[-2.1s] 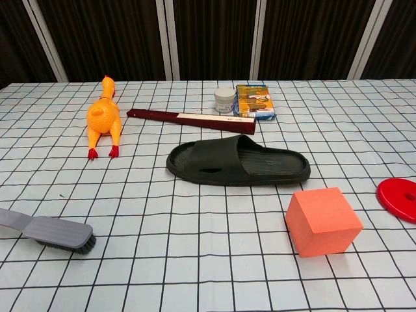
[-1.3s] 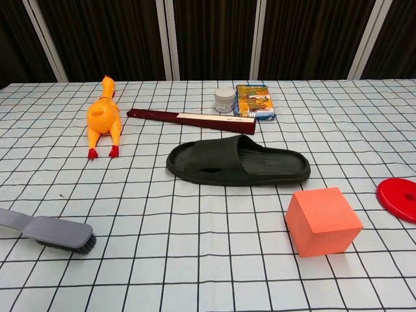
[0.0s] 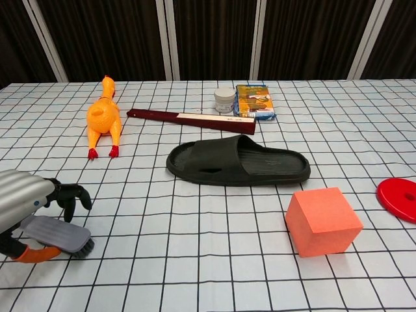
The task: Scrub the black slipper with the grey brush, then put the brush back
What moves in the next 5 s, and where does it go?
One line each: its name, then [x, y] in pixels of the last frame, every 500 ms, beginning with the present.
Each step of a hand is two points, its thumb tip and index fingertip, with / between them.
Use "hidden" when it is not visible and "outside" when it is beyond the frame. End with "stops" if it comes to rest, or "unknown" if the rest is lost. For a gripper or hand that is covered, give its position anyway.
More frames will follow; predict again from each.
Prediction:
grey brush: [44, 232] [44, 234] [44, 233] [46, 208] [64, 137] [108, 101] [136, 112] [146, 119] [149, 122] [166, 131] [186, 129]
black slipper: [235, 162] [235, 162] [235, 162] [235, 162] [235, 162] [235, 162] [235, 162] [235, 162] [237, 159] [243, 157] [243, 157]
orange cube: [322, 222] [322, 222] [322, 222] [322, 222] [322, 222] [322, 222] [321, 221] [314, 217] [313, 215] [314, 217] [314, 221]
left robot hand: [60, 250]/[88, 208] [63, 247]/[86, 209] [67, 244]/[81, 215] [65, 217]/[73, 194] [85, 140]/[90, 120] [130, 99]/[133, 82] [160, 112]/[162, 96] [171, 120]/[174, 105] [174, 124]/[176, 109] [189, 135]/[193, 121] [212, 134]/[214, 120]
right robot hand: outside outside outside outside [415, 146]/[370, 102] [300, 170]/[251, 146] [271, 189]/[225, 170] [251, 186]/[209, 169] [246, 182]/[206, 167] [254, 181]/[215, 168] [253, 184]/[214, 169]

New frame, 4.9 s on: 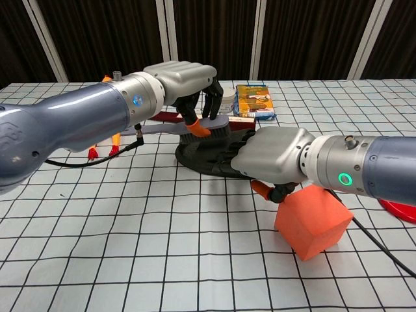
grey brush: [183, 129] [196, 133] [181, 134] [171, 130] [196, 136] [207, 135] [183, 135] [192, 138] [215, 140] [210, 144] [193, 142]
black slipper: [243, 157] [243, 157] [243, 157] [243, 157] [244, 157] [250, 157] [250, 157] [257, 160] [267, 163] [271, 165] [271, 165]
orange cube: [313, 221] [315, 222] [315, 222] [315, 222] [315, 222] [315, 222] [315, 222] [317, 223] [324, 226] [327, 227] [327, 227]
left robot hand: [209, 133]/[212, 119] [222, 136]/[224, 122] [207, 138]/[209, 123] [197, 133]/[199, 119] [223, 139]/[224, 125] [234, 137]/[235, 123] [209, 137]/[211, 124] [221, 142]/[222, 129] [245, 143]/[245, 131] [235, 142]/[232, 131] [216, 137]/[212, 126]
right robot hand: [252, 184]/[213, 169] [257, 182]/[219, 167] [257, 183]/[218, 168] [255, 184]/[216, 170] [257, 181]/[219, 167] [260, 181]/[222, 167] [259, 181]/[221, 169] [261, 179]/[224, 170] [269, 181]/[231, 169] [274, 181]/[235, 167] [288, 157]/[245, 139]

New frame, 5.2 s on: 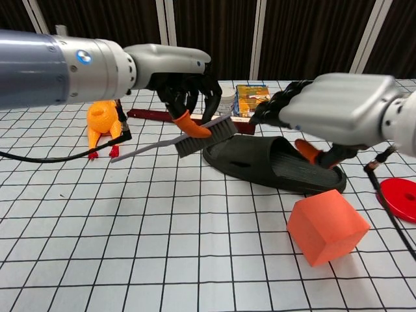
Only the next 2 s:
grey brush: [186, 140] [93, 187] [69, 190] [67, 195] [69, 201]
left robot hand: [210, 134]/[205, 122] [121, 194]/[122, 179] [92, 203]/[93, 190] [82, 218]/[114, 183] [46, 210]/[96, 132]
right robot hand: [297, 142]/[251, 122] [406, 91]/[352, 58] outside outside outside

